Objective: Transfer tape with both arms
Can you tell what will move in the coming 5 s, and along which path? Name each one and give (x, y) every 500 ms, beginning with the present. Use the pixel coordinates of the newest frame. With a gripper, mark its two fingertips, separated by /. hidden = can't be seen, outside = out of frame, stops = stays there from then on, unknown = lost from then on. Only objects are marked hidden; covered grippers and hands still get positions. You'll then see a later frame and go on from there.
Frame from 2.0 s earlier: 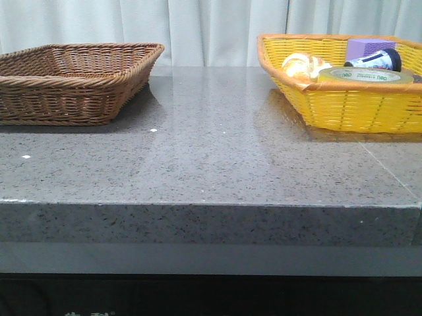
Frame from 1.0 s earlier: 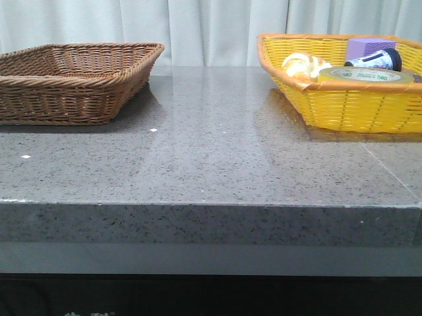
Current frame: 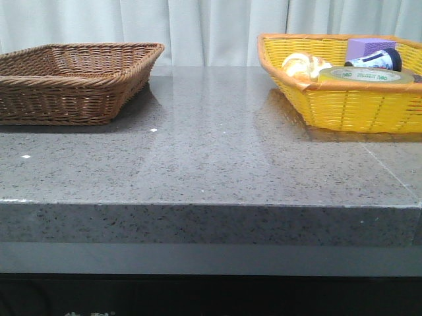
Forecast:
yellow tape roll: (365, 93) (365, 93) (365, 93) (365, 93) (365, 93) (362, 82) (364, 25) (283, 10) (204, 35) (203, 83) (202, 116)
robot's right gripper: outside outside outside outside (366, 67)/(392, 66) (362, 85)/(375, 84) (376, 26)/(388, 26) outside (220, 16)/(233, 16) (217, 69)/(228, 66) (209, 96)/(223, 91)

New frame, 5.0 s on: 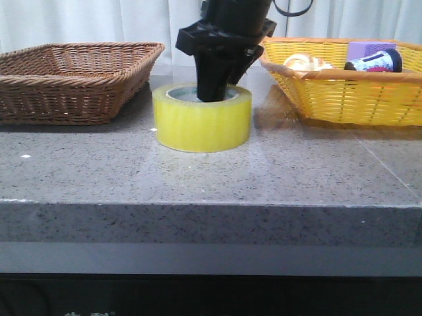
yellow tape roll: (202, 118) (204, 118) (205, 118) (205, 118) (205, 118) (205, 118) (205, 118) (205, 118) (189, 97) (147, 39) (112, 12)
robot's left gripper: outside outside outside outside outside (147, 2)/(176, 12) (211, 71)/(239, 82) (215, 120)/(241, 135) (220, 123)/(230, 128) (220, 19)/(231, 23) (94, 3)/(105, 5)
robot's right gripper: (208, 96)/(224, 91) (188, 19)/(216, 23) outside outside outside stops

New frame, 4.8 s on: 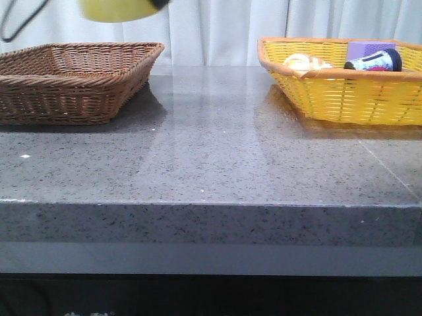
yellow tape roll: (121, 1) (97, 30) (74, 59) (59, 77) stops
robot's left gripper: outside (67, 42)/(78, 44) (81, 81)/(93, 82) (77, 43)/(101, 44) outside outside outside stops

